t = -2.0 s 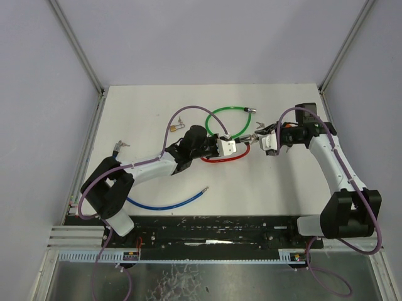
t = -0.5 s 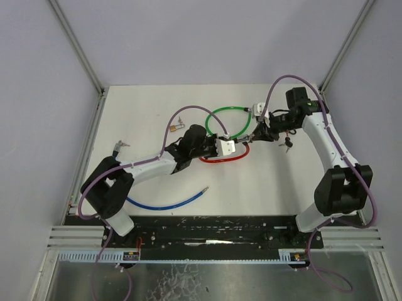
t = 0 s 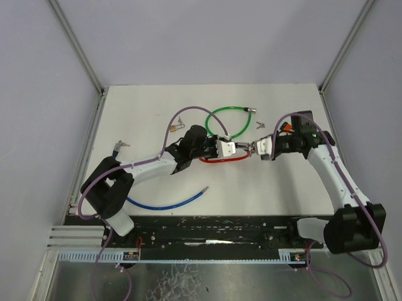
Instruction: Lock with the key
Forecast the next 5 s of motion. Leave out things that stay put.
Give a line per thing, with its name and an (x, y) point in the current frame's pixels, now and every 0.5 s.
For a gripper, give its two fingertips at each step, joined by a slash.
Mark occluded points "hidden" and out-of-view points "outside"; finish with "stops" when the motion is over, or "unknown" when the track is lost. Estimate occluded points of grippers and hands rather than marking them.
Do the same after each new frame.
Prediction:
red cable lock: (226, 153) (226, 152) (226, 152) (226, 152) (226, 152) (226, 152) (227, 153) (228, 155) (226, 152) (226, 153) (210, 165)
small silver keys: (252, 148) (254, 144) (254, 142) (254, 142) (254, 143) (254, 143) (255, 142) (257, 142) (257, 137) (262, 137) (272, 127)
robot's left gripper: (223, 147)/(224, 148) (224, 146)/(224, 147) (224, 146)/(224, 147) (224, 146)/(224, 147) (224, 146)/(225, 147) (224, 146)/(225, 147) (225, 147)/(225, 148) (226, 147)/(226, 149) (224, 141)/(224, 142) (224, 141)/(224, 142) (209, 142)/(210, 144)
robot's right gripper: (253, 148)/(252, 144) (255, 143)/(251, 134) (266, 141)/(263, 128) (256, 134)/(258, 127) (252, 139)/(253, 135) (252, 142)/(253, 140) (252, 142)/(252, 142) (256, 142)/(256, 142) (257, 134)/(257, 134) (260, 135)/(260, 135) (273, 125)/(273, 125)

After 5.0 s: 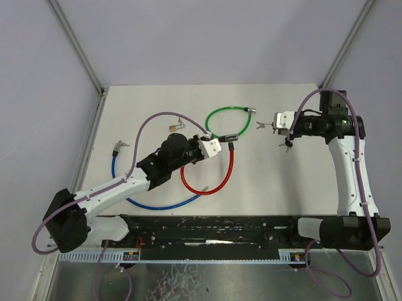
red cable lock: (209, 166) (192, 153) (181, 151) (188, 152) (212, 159) (232, 165) (239, 166) (242, 166) (257, 166) (274, 166) (292, 171)
small silver keys: (273, 127) (260, 135) (268, 143) (294, 153) (300, 161) (304, 167) stops
robot's left gripper: (209, 143)/(210, 144) (200, 141)/(201, 142) (200, 144)/(201, 144) (206, 146)/(207, 147) (233, 158)/(234, 159) (234, 157)/(235, 158) (231, 153)/(232, 154) (228, 151)/(230, 152) (227, 151)/(228, 152) (216, 151)/(236, 161) (218, 156)/(236, 170)
robot's right gripper: (272, 124)/(272, 124) (260, 132)/(260, 132) (268, 139)/(268, 139) (299, 149)/(299, 149) (302, 160)/(305, 160) (297, 139)/(308, 134) (263, 147)/(267, 141) (251, 155)/(256, 150) (253, 158)/(254, 157) (274, 154)/(275, 154) (305, 170)/(306, 170)

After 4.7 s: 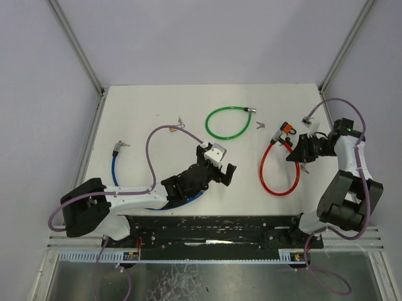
red cable lock: (280, 166) (299, 174) (305, 174) stops
blue cable lock: (150, 185) (150, 185) (150, 185) (150, 185) (150, 185) (150, 185) (150, 185) (150, 185) (157, 182) (187, 175) (194, 173)
robot's left gripper: (216, 154)/(235, 166) (218, 156)/(236, 169) (218, 155)/(235, 169) (205, 150)/(222, 158) (194, 151)/(209, 153) (175, 150)/(194, 151) (153, 134)/(175, 135) (138, 146)/(162, 149) (136, 146)/(161, 148) (140, 147)/(164, 149) (143, 148)/(167, 150)
robot's right gripper: (287, 159)/(288, 158) (312, 171)/(313, 171) (316, 167)/(325, 168) (304, 139)/(313, 135) (244, 144)/(247, 136) (225, 196)/(216, 176) (205, 204)/(195, 192) (200, 200)/(196, 195) (206, 193)/(205, 192) (254, 181)/(253, 179) (254, 174)/(250, 161)

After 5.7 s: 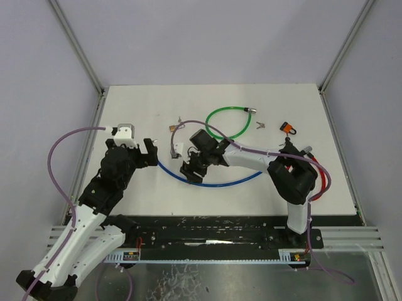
blue cable lock: (203, 171) (203, 171) (203, 171) (206, 167) (215, 158) (214, 161) (214, 160) (214, 159) (210, 156) (204, 152) (199, 148)
robot's left gripper: (133, 147)/(157, 147) (129, 148)/(153, 147) (130, 148)/(154, 147) (130, 148)/(154, 147) (147, 149)/(167, 148) (163, 151)/(176, 153) (164, 145)/(175, 137) (166, 159)/(174, 144) (171, 156)/(176, 143) (176, 146)/(176, 145) (178, 131)/(179, 131)
robot's right gripper: (189, 183)/(191, 172) (187, 184)/(189, 177) (188, 180)/(188, 180) (190, 177)/(190, 177) (196, 156)/(196, 156) (195, 157)/(195, 157) (197, 154)/(197, 154) (198, 155)/(198, 155) (196, 160)/(196, 160) (195, 166)/(195, 166) (199, 163)/(199, 156)

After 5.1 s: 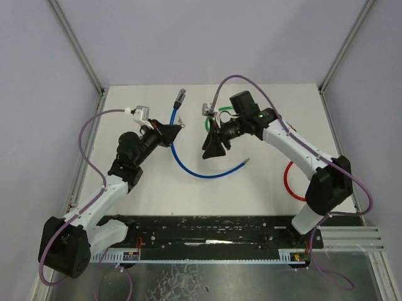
blue cable lock: (198, 147) (203, 141) (207, 136) (207, 137) (207, 139) (206, 143) (204, 147) (203, 147) (200, 140) (197, 132) (184, 125)
robot's left gripper: (180, 125)/(181, 125) (199, 109)/(200, 110) (211, 121)/(211, 122) (213, 126)/(214, 127) (213, 125)/(214, 129) (209, 118)/(216, 139) (210, 126)/(215, 139) (215, 128)/(216, 132) (208, 124)/(209, 125) (197, 106)/(198, 107) (187, 67)/(187, 67)
robot's right gripper: (203, 157)/(203, 149) (234, 125)/(233, 100) (233, 128)/(227, 102) (230, 115)/(229, 108) (232, 117)/(231, 110) (231, 127)/(230, 120) (227, 134)/(227, 128) (227, 135)/(226, 128) (228, 133)/(229, 111) (249, 130)/(261, 108) (238, 133)/(245, 127)

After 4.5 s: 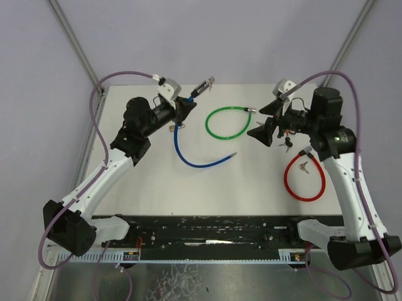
blue cable lock: (197, 131) (184, 125) (191, 103) (197, 100) (203, 97) (209, 97) (216, 97) (224, 96) (225, 101) (220, 111) (226, 122)
robot's left gripper: (195, 101)/(196, 102) (186, 65)/(187, 66) (185, 46)/(185, 46) (188, 40)/(188, 40) (190, 40)/(191, 40) (200, 43)/(201, 43) (203, 52)/(204, 52) (216, 60)/(217, 60) (221, 67)/(222, 68) (210, 80)/(210, 80) (203, 94)/(204, 94)
robot's right gripper: (248, 131)/(259, 111) (239, 132)/(244, 126) (229, 153)/(227, 136) (217, 161)/(219, 140) (211, 154)/(214, 149) (216, 137)/(218, 148) (229, 130)/(228, 143) (232, 123)/(231, 136) (239, 113)/(237, 126) (244, 113)/(243, 122) (248, 106)/(249, 106)

